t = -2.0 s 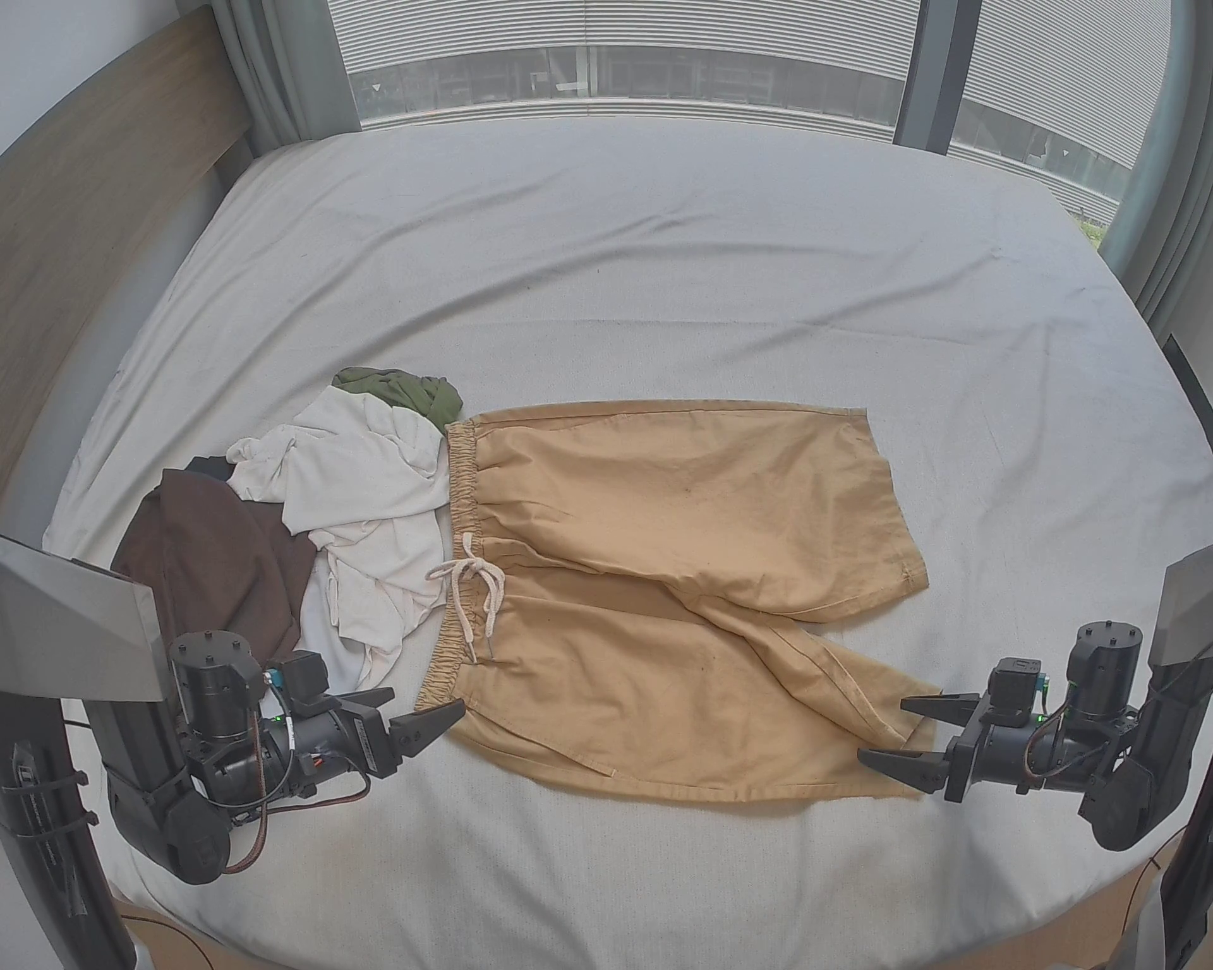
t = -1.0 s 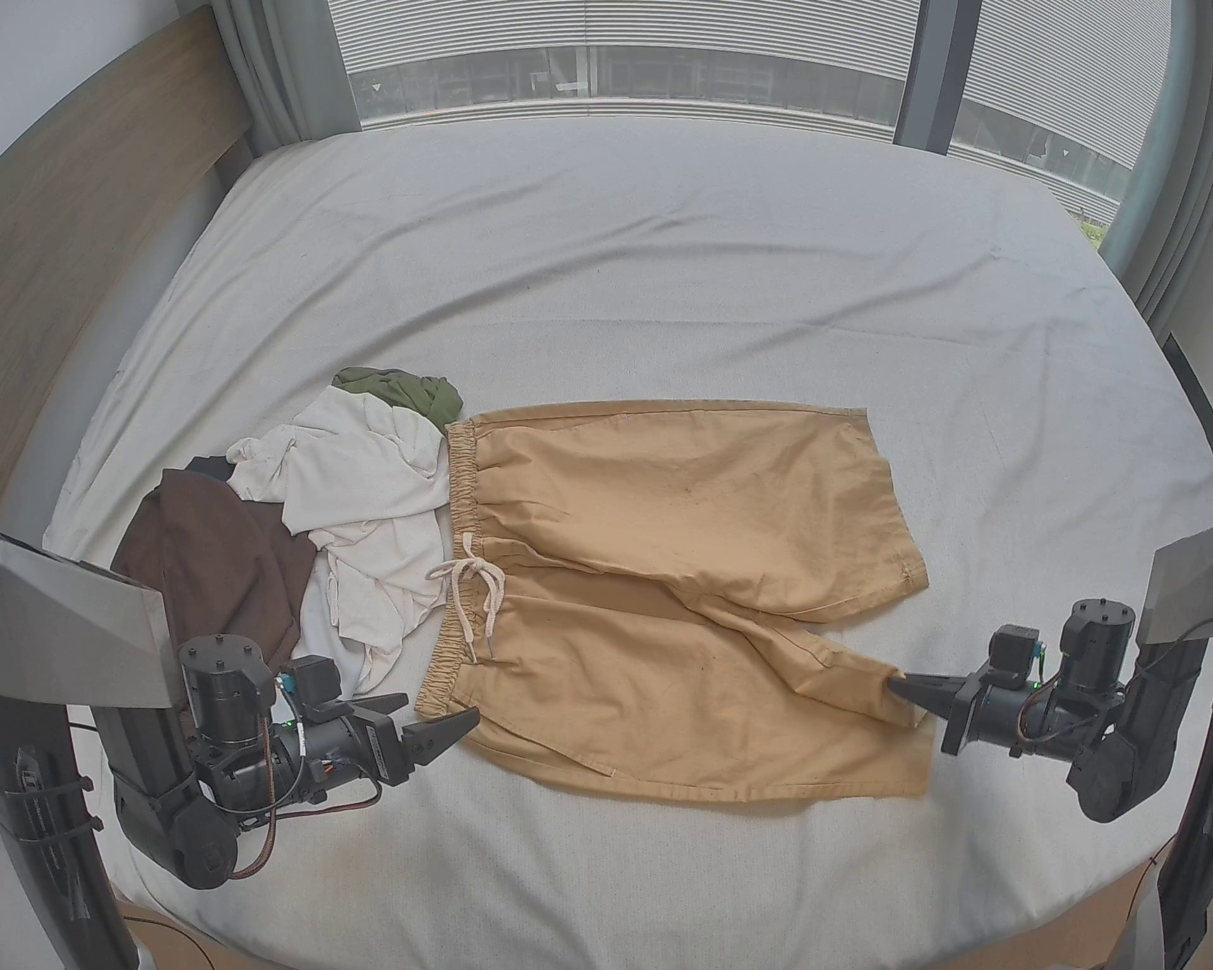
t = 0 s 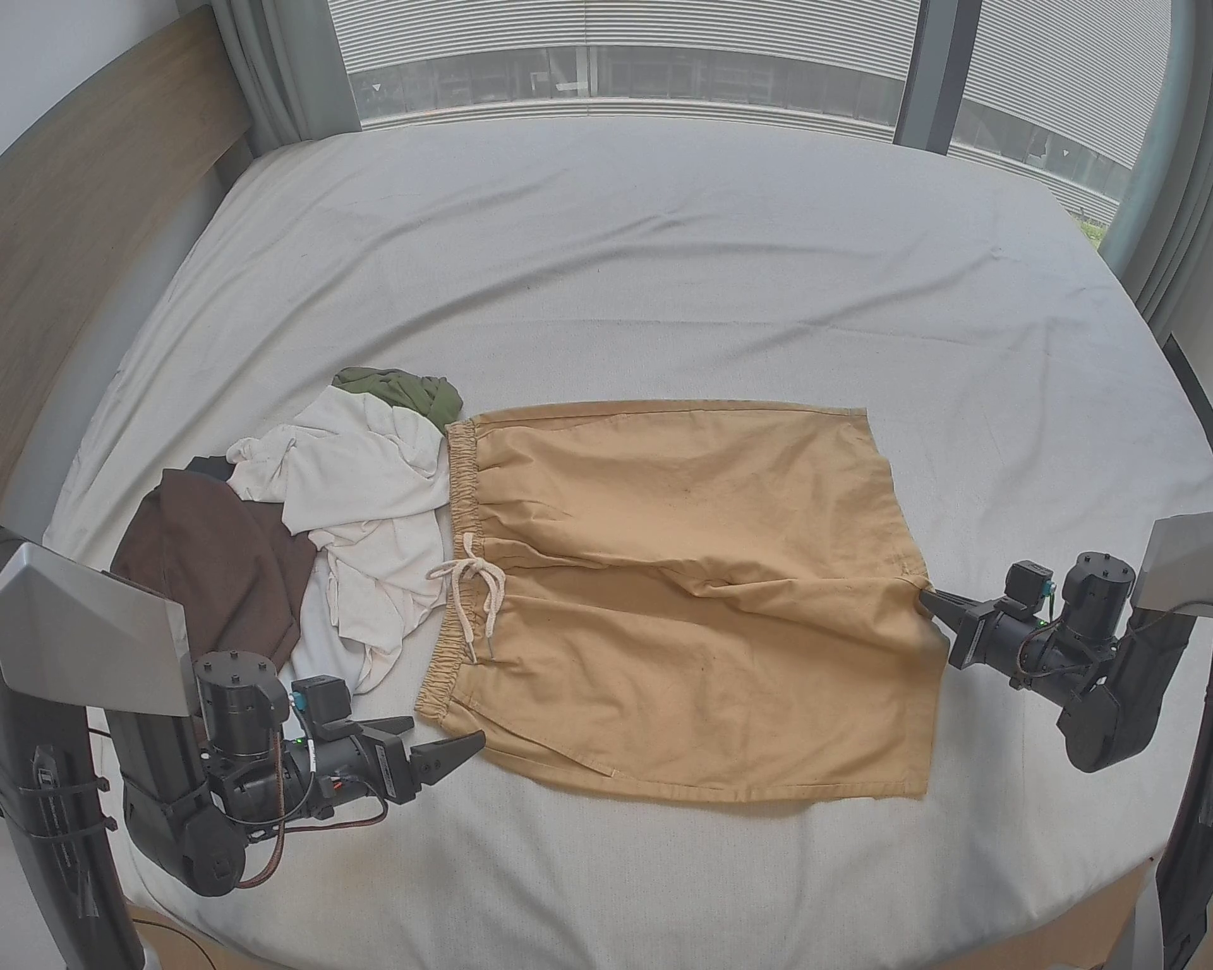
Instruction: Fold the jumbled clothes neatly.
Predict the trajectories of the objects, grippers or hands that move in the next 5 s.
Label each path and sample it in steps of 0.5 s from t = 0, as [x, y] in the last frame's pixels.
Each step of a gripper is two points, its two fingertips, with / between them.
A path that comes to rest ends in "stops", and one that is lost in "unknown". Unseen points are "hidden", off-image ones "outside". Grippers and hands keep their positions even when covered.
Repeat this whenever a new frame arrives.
robot's left gripper: [412, 721]/[481, 738] [412, 726]/[480, 742] [417, 715]/[484, 727] [440, 709]/[467, 712] [450, 709]/[454, 709] [432, 704]/[473, 706] [434, 687]/[461, 685] [446, 689]/[452, 689] stops
robot's right gripper: [926, 588]/[929, 587] [908, 569]/[961, 559] [889, 542]/[943, 526] [888, 546]/[943, 529] [885, 650]/[941, 623] [888, 688]/[945, 658] [888, 689]/[945, 660] [893, 728]/[949, 698] [890, 802]/[947, 771] [879, 787]/[933, 768] [906, 773]/[909, 772]

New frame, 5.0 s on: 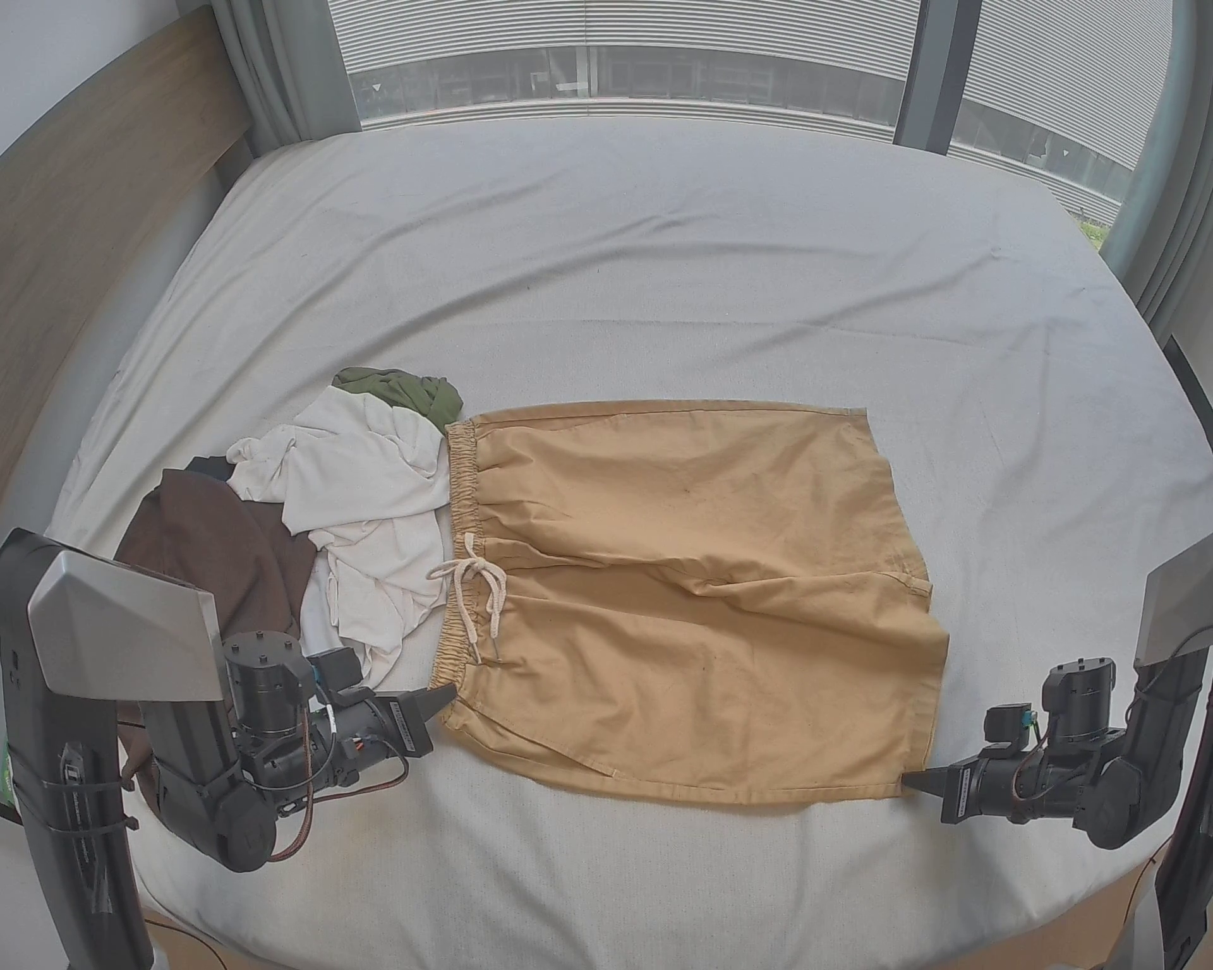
tan drawstring shorts: [686, 602] [686, 618] [682, 640] [682, 640] [686, 606] [690, 572] [694, 548] [699, 532] [701, 526] [699, 521] [696, 517]
robot's left gripper: [448, 691]/[453, 691] [433, 746]/[437, 746] [416, 770]/[421, 771] [422, 758]/[427, 759] [446, 666]/[450, 666] [442, 604]/[447, 603] [428, 557]/[433, 556] [420, 534]/[425, 532] [415, 503]/[419, 500] stops
robot's right gripper: [906, 773]/[909, 772] [907, 787]/[910, 786] [917, 823]/[920, 821] [916, 779]/[919, 778] [929, 659]/[931, 658] [938, 577]/[941, 577] [936, 509]/[939, 510] [928, 435]/[931, 436] [917, 407]/[920, 408] [906, 381]/[909, 383] [887, 377]/[890, 378]

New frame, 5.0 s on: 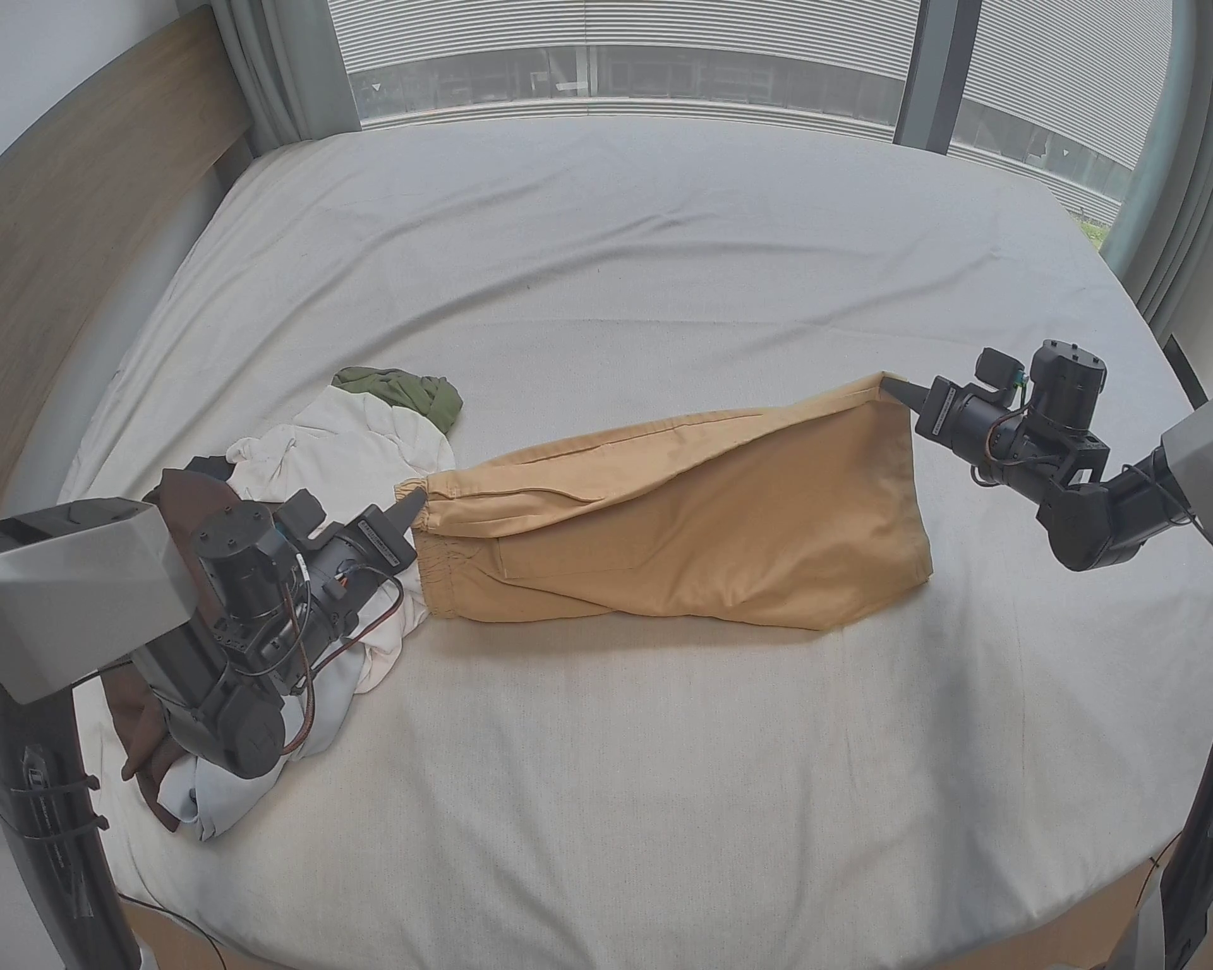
robot's left gripper: [416, 496]/[420, 493] [419, 501]/[424, 498] [402, 508]/[438, 484] [385, 507]/[440, 468] [392, 525]/[449, 487] [400, 587]/[464, 558] stops
robot's right gripper: [887, 377]/[890, 378] [876, 381]/[879, 382] [859, 362]/[891, 374] [841, 383]/[893, 400] [836, 465]/[893, 480] [833, 553]/[895, 575] [834, 584]/[893, 613] [816, 575]/[872, 611] [791, 533]/[838, 579] [788, 529]/[825, 564] [799, 578]/[806, 582]

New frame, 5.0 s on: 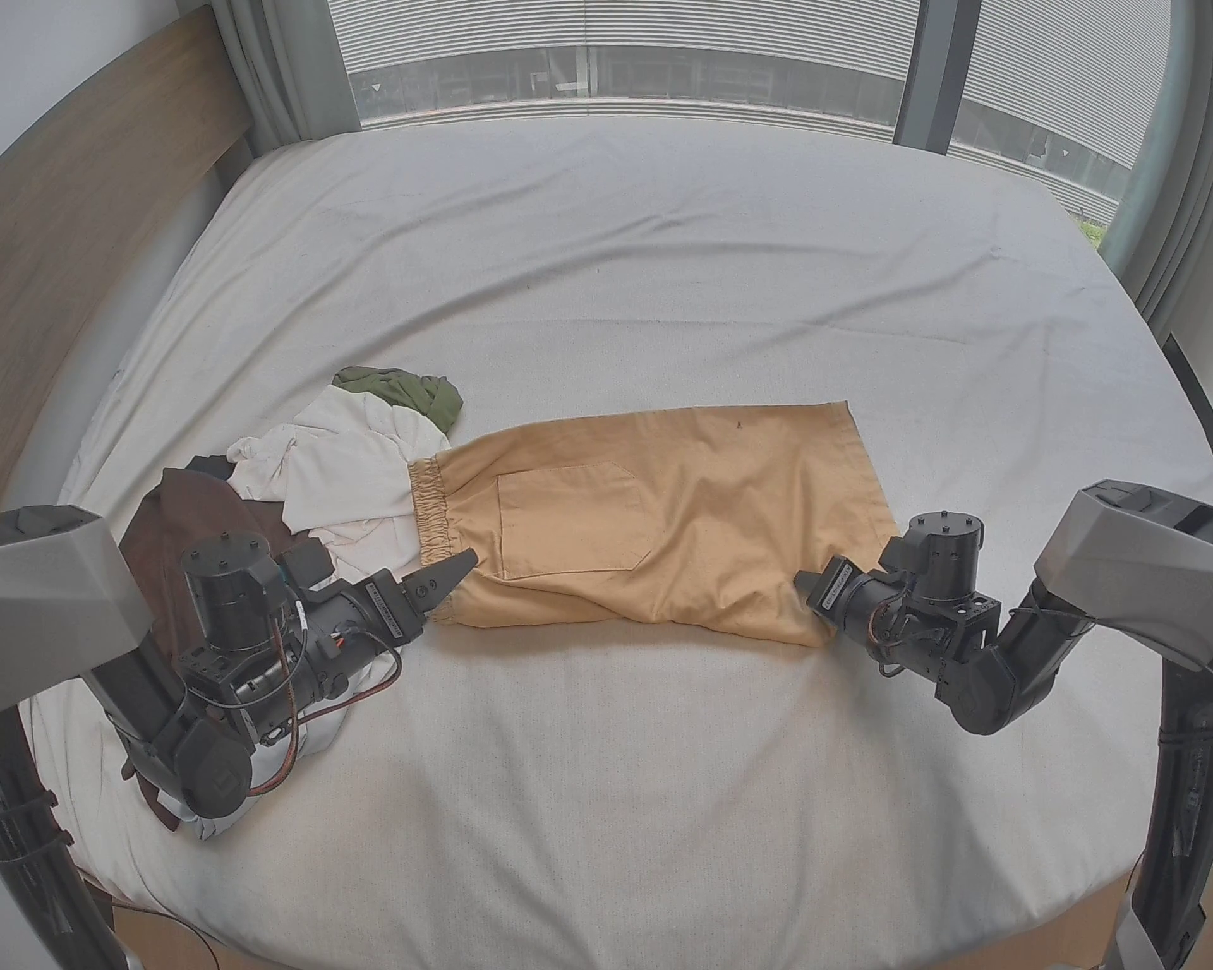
tan drawstring shorts: [679, 525] [680, 548] [718, 597] [728, 609] [728, 610] [728, 610] [728, 610] [728, 610] [726, 609] [707, 618] [660, 642]
robot's left gripper: [406, 585]/[472, 556] [407, 587]/[473, 558] [407, 588]/[473, 560] [414, 602]/[480, 575] [418, 608]/[484, 583] [439, 656]/[507, 637] [466, 665]/[534, 645] [508, 638]/[564, 599] [517, 620]/[562, 580] [488, 620]/[499, 610] [407, 626]/[419, 618]
robot's right gripper: [799, 578]/[806, 582] [834, 634]/[841, 637] [880, 689]/[888, 691] [880, 697]/[903, 700] [803, 780]/[877, 776] [721, 780]/[791, 761] [787, 620]/[829, 627] [823, 580]/[859, 594] [821, 586]/[857, 599] [814, 600]/[852, 610] [793, 630]/[833, 636]

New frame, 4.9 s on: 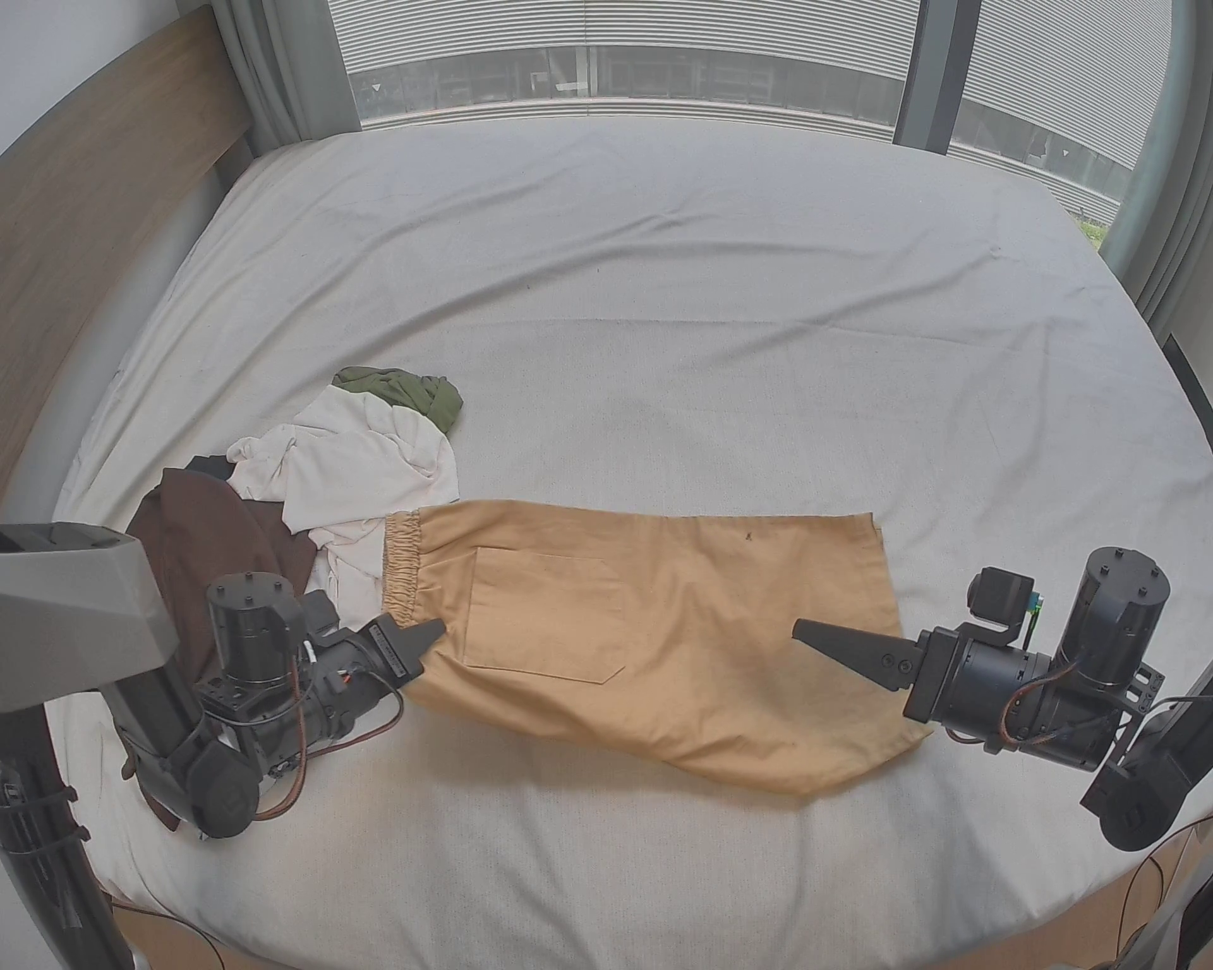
tan drawstring shorts: [656, 642] [677, 641] [698, 640] [718, 639] [736, 642] [754, 644] [754, 651] stops
robot's left gripper: [421, 631]/[433, 623] [412, 615]/[424, 608] [544, 564]/[559, 559] [664, 591]/[681, 589] [727, 601]/[745, 598] [787, 609]/[805, 606] [758, 626]/[845, 612] [653, 587]/[742, 564] [472, 591]/[559, 602] [364, 610]/[435, 647] [368, 639]/[439, 683]
robot's right gripper: [798, 624]/[838, 631] [781, 643]/[823, 646] [794, 612]/[833, 619] [827, 552]/[861, 568] [852, 508]/[881, 530] [863, 490]/[891, 515] [863, 491]/[891, 516] [850, 517]/[879, 538] [828, 581]/[862, 593] [850, 643]/[899, 647] [872, 688]/[926, 690]

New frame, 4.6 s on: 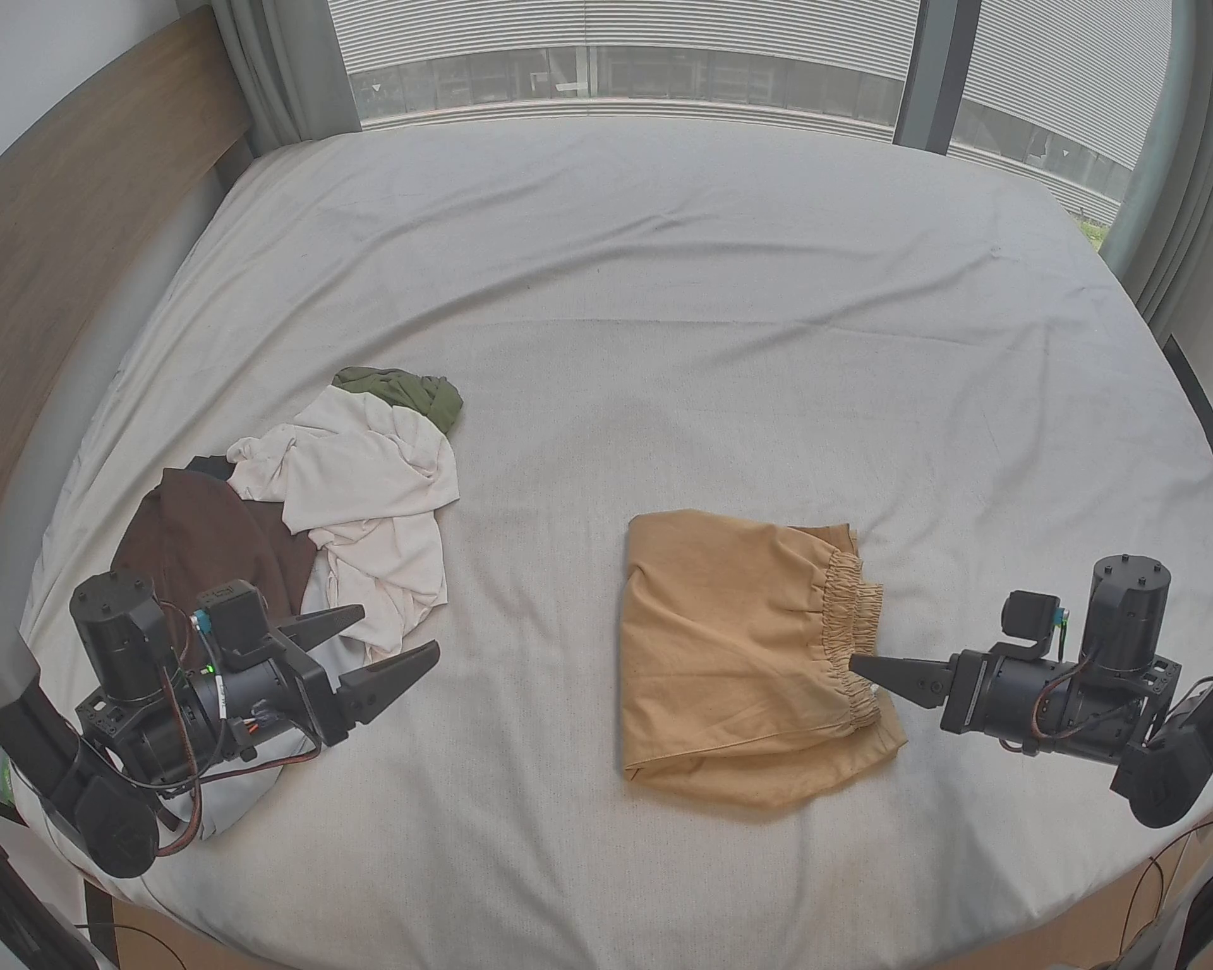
tan drawstring shorts: [754, 656] [754, 656] [754, 657] [750, 653] [745, 647] [738, 634] [727, 590] [720, 546] [722, 424] [701, 350] [676, 385]
robot's left gripper: [362, 613]/[433, 653] [372, 644]/[443, 688] [384, 654]/[455, 699] [384, 652]/[455, 698] [384, 652]/[455, 698] [379, 646]/[450, 694] [378, 648]/[450, 703] [379, 647]/[452, 704] [379, 649]/[452, 707] [381, 653]/[453, 710] [383, 659]/[455, 715]
robot's right gripper: [859, 657]/[911, 658] [865, 705]/[920, 708] [830, 705]/[880, 719] [795, 717]/[842, 734] [814, 719]/[817, 720] [812, 631]/[815, 632] [810, 546]/[813, 547] [794, 474]/[797, 476] [772, 317]/[775, 320] [743, 231]/[746, 235] [704, 300]/[708, 303]

